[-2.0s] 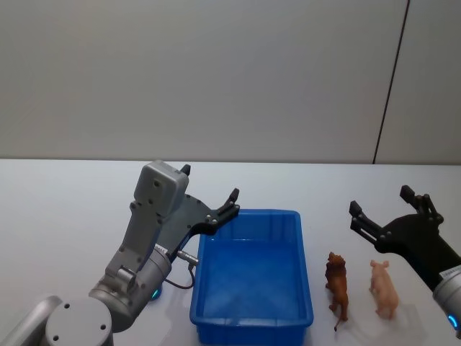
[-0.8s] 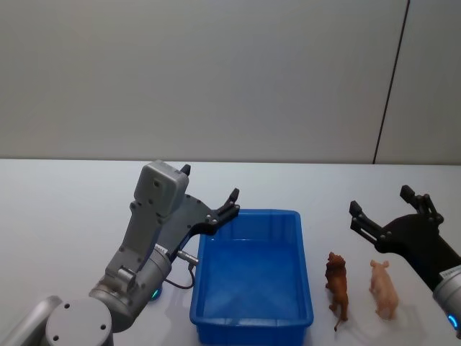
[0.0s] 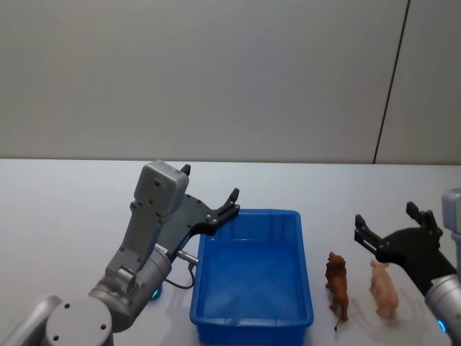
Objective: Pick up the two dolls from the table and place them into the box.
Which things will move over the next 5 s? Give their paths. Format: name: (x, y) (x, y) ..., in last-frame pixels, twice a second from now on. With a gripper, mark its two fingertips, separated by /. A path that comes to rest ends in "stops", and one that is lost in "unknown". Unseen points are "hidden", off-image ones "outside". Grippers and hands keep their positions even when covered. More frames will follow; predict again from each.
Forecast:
pink toy pig: (384, 290) (384, 290) (384, 290) (384, 290) (384, 290) (385, 288) (385, 262) (359, 232) (305, 232) (262, 283) (242, 303)
robot's right gripper: (357, 222)/(404, 208) (369, 250)/(417, 239) (374, 271)/(422, 261) (370, 281)/(415, 272) (366, 291)/(405, 282) (374, 292)/(392, 288) (373, 269)/(391, 265) (350, 242)/(368, 235) (297, 243)/(313, 235) (260, 250)/(285, 237) (263, 247)/(304, 228)

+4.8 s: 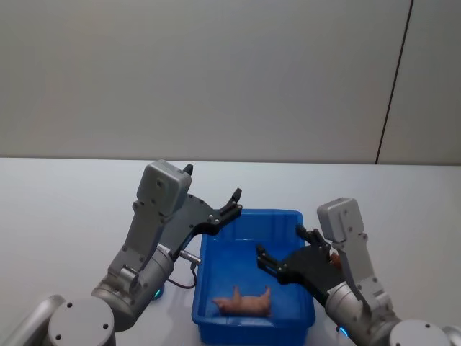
brown toy lion: (337, 285) (337, 285) (337, 285) (337, 285) (337, 285) (336, 275) (334, 258) (318, 226) (281, 243) (271, 273) (269, 285)
robot's right gripper: (256, 250)/(291, 232) (283, 244)/(326, 227) (313, 256)/(357, 241) (322, 276)/(366, 262) (321, 296)/(358, 285) (327, 299)/(345, 294) (331, 276)/(344, 272) (317, 241)/(331, 236) (280, 233)/(293, 227) (254, 237)/(285, 221) (270, 225)/(313, 206)

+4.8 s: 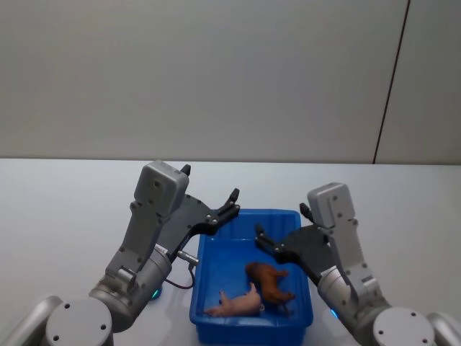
blue toy duck: (149, 284) (149, 284) (149, 284) (149, 284) (149, 284) (149, 284) (149, 284) (149, 284) (149, 284) (150, 283) (156, 260)
robot's left gripper: (186, 167)/(232, 190) (186, 167)/(232, 190) (186, 167)/(232, 190) (171, 175)/(217, 195) (142, 198)/(189, 214) (123, 228)/(168, 241) (118, 253)/(161, 264) (120, 260)/(161, 271) (126, 264)/(161, 273) (139, 267)/(154, 270) (144, 261)/(154, 263)
robot's right gripper: (257, 230)/(299, 210) (300, 224)/(346, 208) (334, 229)/(381, 217) (344, 231)/(392, 220) (347, 231)/(395, 221) stops

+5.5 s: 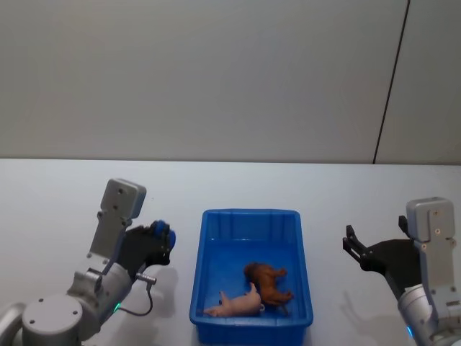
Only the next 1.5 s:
blue toy duck: (162, 237) (191, 221) (216, 227) (237, 264)
robot's left gripper: (156, 224)/(162, 227) (183, 202)/(186, 203) (217, 198)/(226, 203) (227, 194)/(253, 211)

